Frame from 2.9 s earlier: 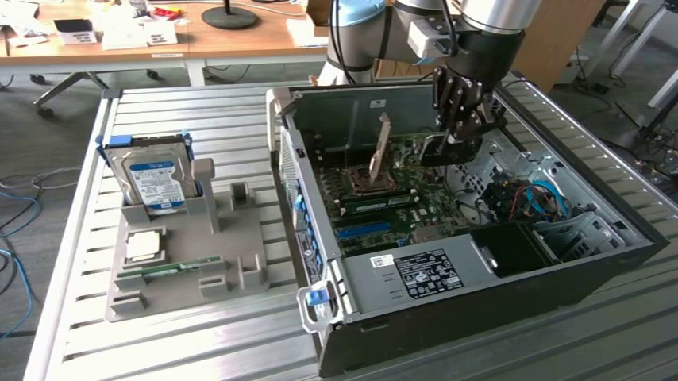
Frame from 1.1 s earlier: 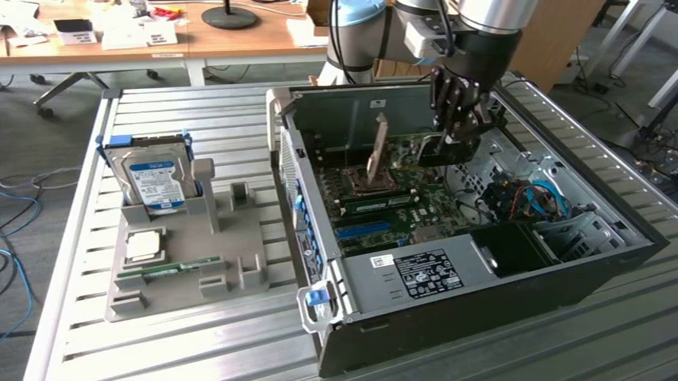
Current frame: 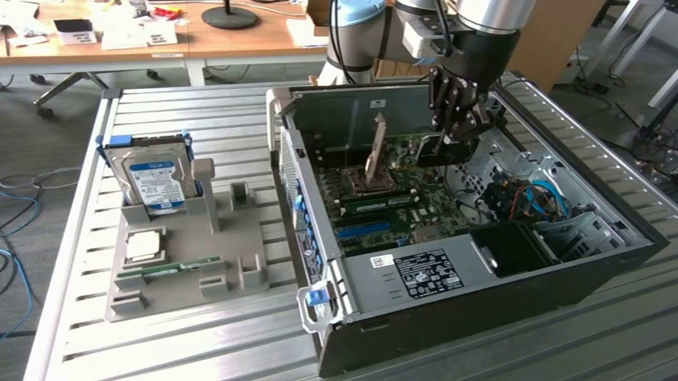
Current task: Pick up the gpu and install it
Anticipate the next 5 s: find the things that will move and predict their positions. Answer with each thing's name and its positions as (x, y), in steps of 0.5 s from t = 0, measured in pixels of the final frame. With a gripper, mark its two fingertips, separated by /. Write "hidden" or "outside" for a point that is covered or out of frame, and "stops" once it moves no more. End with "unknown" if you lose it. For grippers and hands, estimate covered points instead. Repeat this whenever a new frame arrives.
graphics card with metal bracket: (417, 153) (417, 153) (416, 153) (415, 153) (415, 154) (414, 155) (415, 157) (415, 159) (415, 162) (414, 165) (413, 167)
gripper: (437, 144)/(441, 152) (436, 144)/(441, 152) (436, 144)/(441, 152) (435, 144)/(440, 152) (435, 144)/(440, 152) (434, 144)/(439, 152) (435, 146)/(440, 154) (436, 149)/(441, 157) (436, 152)/(440, 161) (435, 156)/(440, 165) (434, 158)/(439, 167)

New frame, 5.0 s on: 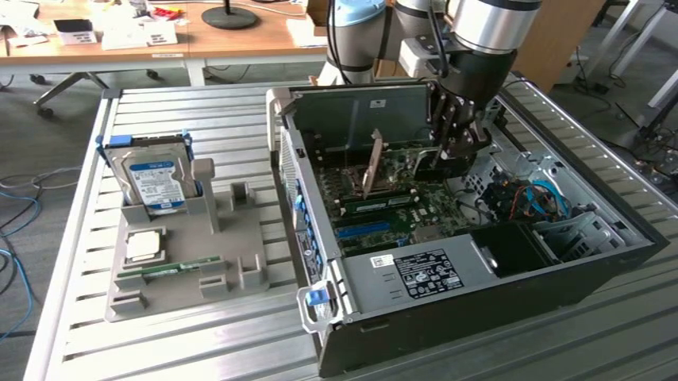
graphics card with metal bracket: (413, 167) (413, 167) (412, 170) (411, 173) (411, 173) (411, 173) (410, 175) (410, 177) stops
gripper: (434, 158)/(439, 167) (434, 158)/(439, 167) (433, 160)/(438, 168) (432, 164)/(436, 172) (432, 164)/(436, 172) (432, 164)/(436, 173) (431, 166)/(436, 174) (430, 168)/(435, 176) stops

